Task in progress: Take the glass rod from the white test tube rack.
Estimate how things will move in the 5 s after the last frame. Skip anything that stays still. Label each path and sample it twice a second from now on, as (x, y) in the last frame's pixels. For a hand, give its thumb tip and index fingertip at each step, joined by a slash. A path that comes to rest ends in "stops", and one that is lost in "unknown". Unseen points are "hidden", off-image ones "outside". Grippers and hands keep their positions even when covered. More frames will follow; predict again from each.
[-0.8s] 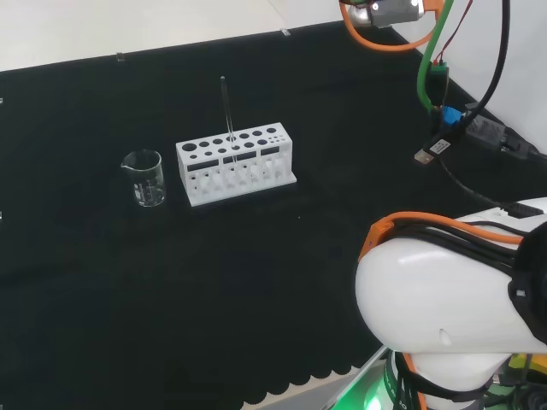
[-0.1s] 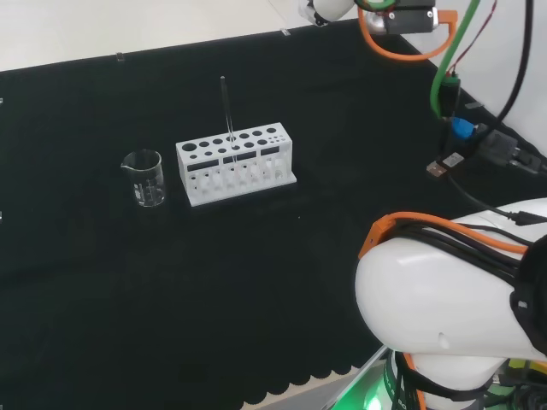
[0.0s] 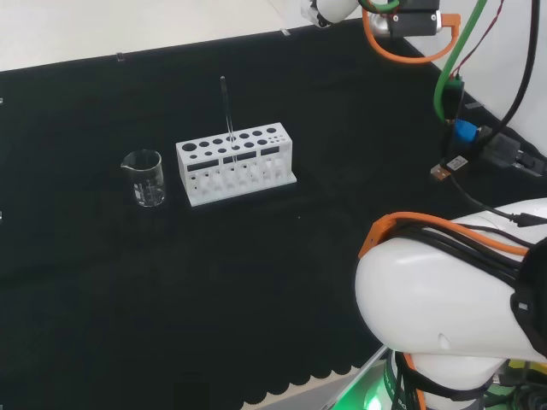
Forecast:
five-fingered robot hand: (307, 13)/(305, 0) (301, 10)/(299, 0) (287, 5)/(285, 0) (272, 7)/(270, 0) (256, 10)/(255, 0) (240, 14)/(238, 0) (224, 21)/(222, 0) (216, 30)/(213, 0) (211, 42)/(206, 5) (207, 52)/(203, 17) (207, 66)/(202, 34)

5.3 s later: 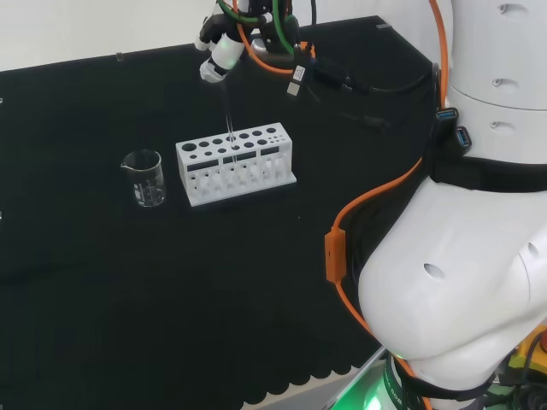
clear glass rod: (230, 129) (230, 129) (230, 129) (230, 129) (230, 129) (230, 129) (231, 129) (232, 126) (232, 115) (232, 104) (230, 95)
five-fingered robot hand: (207, 74)/(201, 45) (211, 85)/(204, 58) (212, 91)/(206, 67) (214, 96)/(209, 78) (216, 97)/(215, 84) (218, 96)/(218, 84) (220, 95)/(220, 83) (222, 91)/(217, 77) (223, 76)/(218, 62) (227, 66)/(221, 51) (226, 56)/(221, 40)

